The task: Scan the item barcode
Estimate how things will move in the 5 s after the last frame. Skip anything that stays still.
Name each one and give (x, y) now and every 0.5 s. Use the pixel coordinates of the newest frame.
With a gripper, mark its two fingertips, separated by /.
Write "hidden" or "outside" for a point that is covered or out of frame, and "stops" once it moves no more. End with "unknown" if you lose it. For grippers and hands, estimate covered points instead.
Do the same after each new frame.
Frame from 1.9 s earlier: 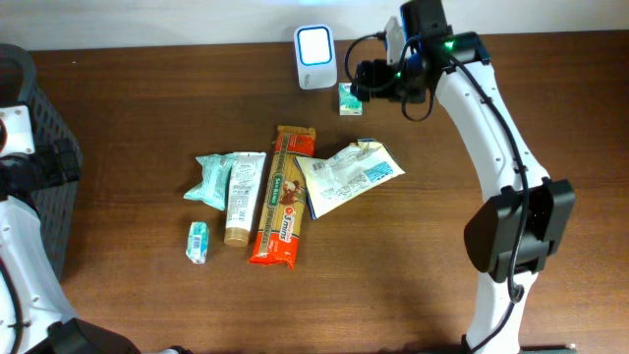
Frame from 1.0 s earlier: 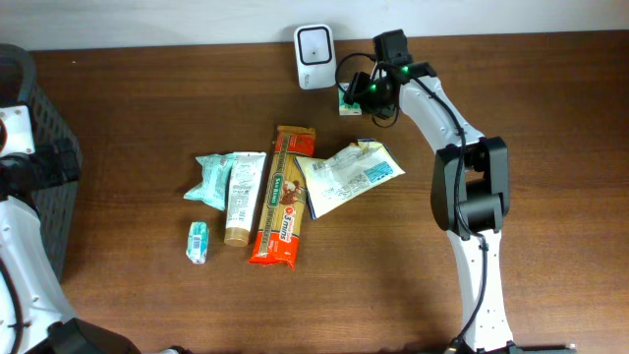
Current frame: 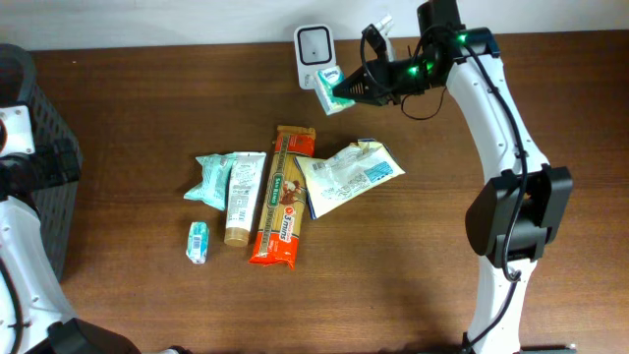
small green tissue pack: (333, 89) (366, 169) hidden hidden (379, 210) (364, 216) (373, 215) (381, 214) (376, 219) (362, 226) (348, 233)
robot's right gripper: (334, 92)/(334, 92) (376, 164)/(376, 164) (397, 192)/(416, 186) (352, 188)/(380, 182) (424, 195)/(424, 195) (367, 207)/(367, 207) (347, 220)/(363, 218) (359, 212)/(379, 204) (377, 211)/(387, 204) (358, 218)/(358, 218) (349, 234)/(354, 235)

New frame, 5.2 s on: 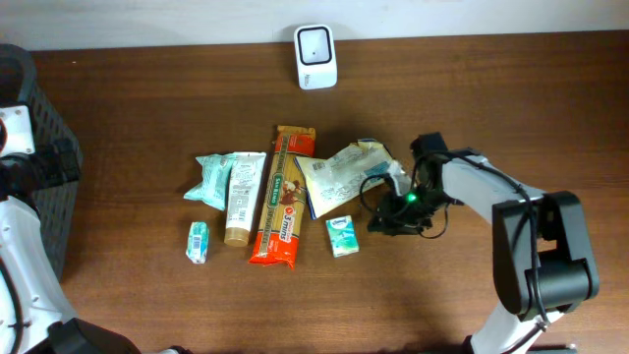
small green tissue pack: (342, 236) (329, 209) (316, 181) (313, 124) hidden hidden hidden hidden (504, 182) (506, 204) hidden
robot's right gripper: (368, 227)/(384, 229) (346, 240)/(363, 241) (336, 223)/(337, 223) (325, 103)/(325, 103) (350, 67)/(350, 67) (330, 30)/(331, 30) (335, 35)/(335, 35) (403, 53)/(403, 53) (503, 173)/(517, 177) (418, 104)/(454, 116) (344, 164)/(365, 163)

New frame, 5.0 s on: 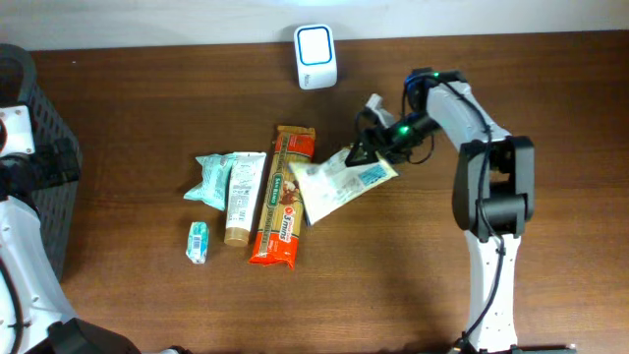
pale yellow snack bag: (341, 182) (328, 209) (354, 105) (346, 111) hidden hidden (353, 40) (448, 148) (502, 175) stops
robot's right gripper: (344, 164)/(365, 163) (345, 177)/(345, 177) (366, 77)/(366, 77) (343, 82)/(343, 82) outside outside outside (503, 123)/(503, 123) (554, 149)/(583, 173) (317, 122)/(342, 122) (250, 180)/(270, 174)

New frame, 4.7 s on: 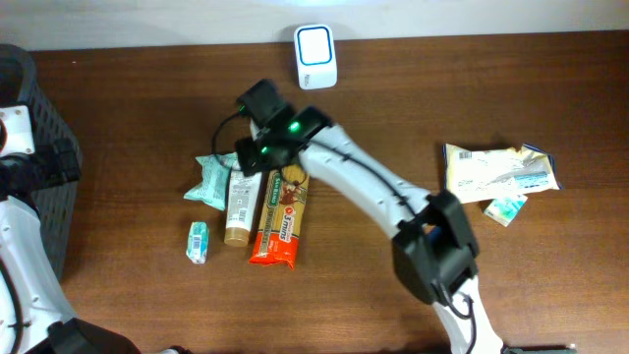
orange spaghetti packet: (284, 197) (284, 197) (294, 201) (299, 206) (301, 207) (314, 207) (311, 208) (292, 209) (288, 209) (288, 209) (290, 198)
robot's right gripper: (238, 164)/(265, 157) (256, 185)/(275, 179) (278, 190)/(287, 187) (289, 179)/(319, 169) (278, 184)/(315, 186) (305, 201)/(322, 198) (283, 194)/(290, 192) (283, 198)/(300, 198) (295, 170)/(332, 155) (277, 232)/(314, 207) (299, 238)/(307, 233)

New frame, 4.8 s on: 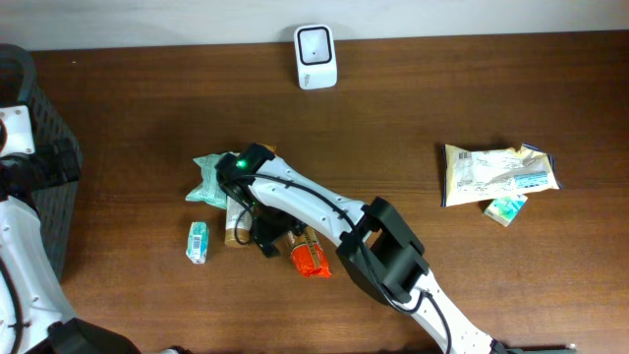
orange spaghetti packet: (288, 209) (292, 180) (296, 151) (316, 96) (350, 25) (341, 44) (331, 46) (312, 65) (464, 135) (535, 171) (563, 186)
robot's right gripper: (281, 252)/(314, 227) (293, 210)/(298, 208) (302, 189)/(304, 187) (334, 126)/(338, 122) (361, 35)/(364, 32) (370, 56)/(372, 53) (364, 48)/(366, 45) (284, 124)/(286, 119) (468, 168)/(474, 168) (481, 148)/(519, 158) (269, 150)/(304, 150)

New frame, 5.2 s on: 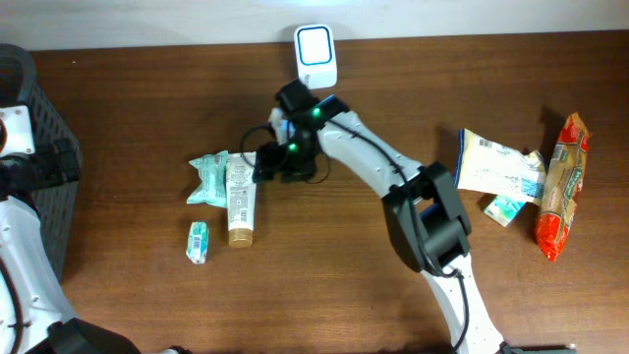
white tube with gold cap: (241, 199) (247, 199) (270, 181) (273, 180) (299, 186) (306, 187) (304, 185) (306, 133) (328, 57) (341, 53) (337, 49)
teal wipes pouch: (209, 179) (207, 181) (202, 188) stops
robot's right gripper: (249, 182)/(273, 181) (223, 237)/(223, 237) (321, 167)/(324, 167) (225, 172)/(246, 164) (262, 207)/(282, 199) (314, 177)/(339, 172) (303, 190)/(303, 190) (307, 143)/(307, 143) (329, 70)/(329, 70) (348, 62)/(348, 62) (337, 30)/(337, 30)

